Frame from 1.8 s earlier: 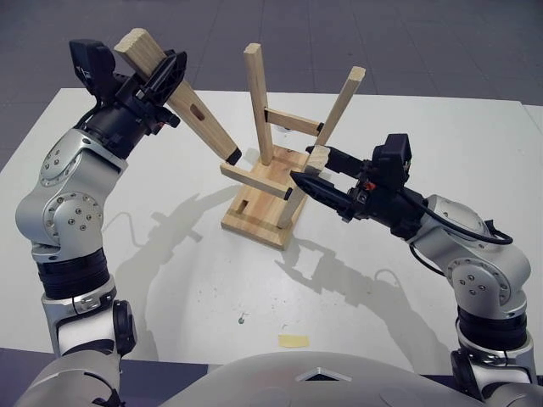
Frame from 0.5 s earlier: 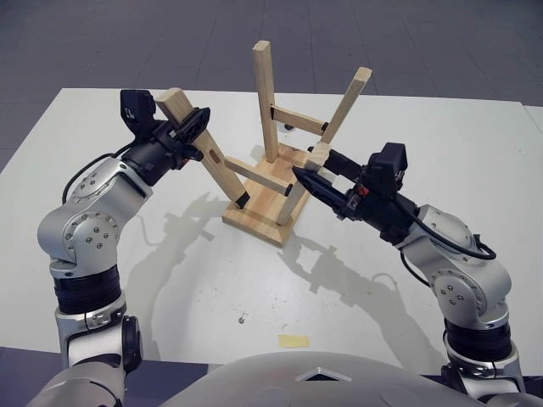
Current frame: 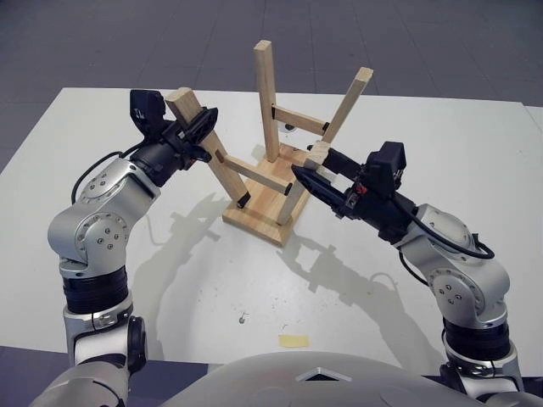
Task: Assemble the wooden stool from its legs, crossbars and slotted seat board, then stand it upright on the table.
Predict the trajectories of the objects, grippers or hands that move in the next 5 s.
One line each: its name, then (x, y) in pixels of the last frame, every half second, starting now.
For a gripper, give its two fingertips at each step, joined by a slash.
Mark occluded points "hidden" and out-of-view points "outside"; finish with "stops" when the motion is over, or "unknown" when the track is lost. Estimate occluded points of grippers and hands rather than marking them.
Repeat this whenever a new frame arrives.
wooden stool leg: (211, 148) (215, 148) (226, 151) (237, 154) (253, 159) (260, 165) (261, 166) (259, 165) (256, 165) (253, 168) (252, 170)
wooden stool assembly with slotted seat: (286, 156) (287, 156) (294, 160) (302, 164) (316, 175) (326, 181) stops
left gripper: (217, 109)/(202, 108) (222, 109)/(207, 108) (236, 113)/(221, 110) (250, 117)/(236, 113) (271, 125)/(257, 120) (281, 131)/(268, 125) (281, 135)/(269, 128) (288, 110)/(265, 100) (291, 5)/(248, 3) (314, 57)/(262, 36) (294, 38)/(242, 29)
right gripper: (291, 166)/(308, 147) (293, 168)/(310, 148) (286, 166)/(304, 146) (279, 165)/(299, 144) (343, 32)/(364, 29) (274, 167)/(297, 140) (301, 138)/(323, 118) (309, 103)/(331, 91) (315, 65)/(341, 59) (344, 36)/(367, 40) outside

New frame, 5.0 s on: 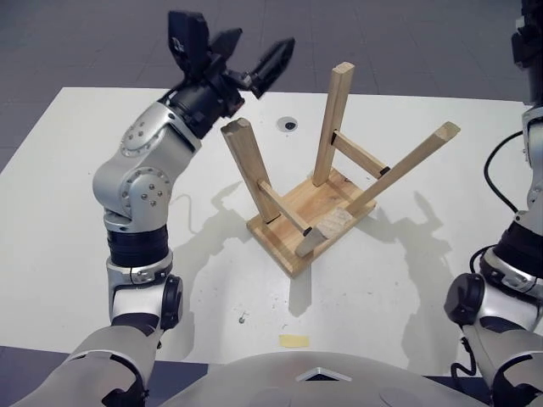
wooden stool leg: (252, 170) (227, 161) (208, 153) (212, 154) (215, 155) (218, 143) (218, 144) (219, 147) (229, 156) (238, 166) (240, 168)
wooden stool assembly with slotted seat: (323, 183) (287, 194) (260, 203) (266, 203) (271, 202) (274, 188) (274, 188) (275, 186) (278, 177) (281, 167) (282, 165)
left gripper: (294, 38)/(242, 29) (220, 85)/(170, 70) (169, 134)/(124, 113) (210, 192)/(179, 163) (250, 251)/(235, 212) (250, 235)/(233, 200) (241, 242)/(226, 205) (236, 237)/(225, 222) (229, 196)/(220, 188) (223, 155)/(214, 154) (215, 191)/(197, 172)
right gripper: outside outside (370, 189)/(401, 164) (343, 220)/(366, 189) (315, 252)/(330, 214) (313, 247)/(331, 212) (316, 245)/(333, 215) (318, 233)/(331, 219) (328, 205)/(338, 199) (338, 177)/(346, 179) (337, 218)/(356, 198)

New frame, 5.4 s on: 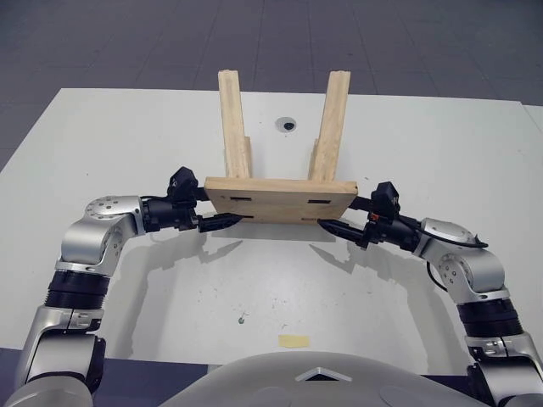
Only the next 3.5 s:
wooden stool leg: (241, 169) (240, 172) hidden hidden (273, 76) stops
wooden stool assembly with slotted seat: (282, 166) (284, 169) (296, 122) (303, 92) (305, 87) stops
left gripper: (243, 217)/(226, 192) (229, 202)/(220, 190) (217, 81)/(210, 97) (195, 14)/(177, 42) (155, 25)/(107, 44) (193, 27)/(139, 36) (227, 53)/(174, 56) (215, 55)/(160, 59)
right gripper: (317, 221)/(335, 198) (335, 211)/(345, 199) (369, 127)/(368, 144) (386, 90)/(392, 119) (376, 123)/(419, 141) (379, 120)/(425, 137) (424, 122)/(473, 138) (402, 108)/(451, 119)

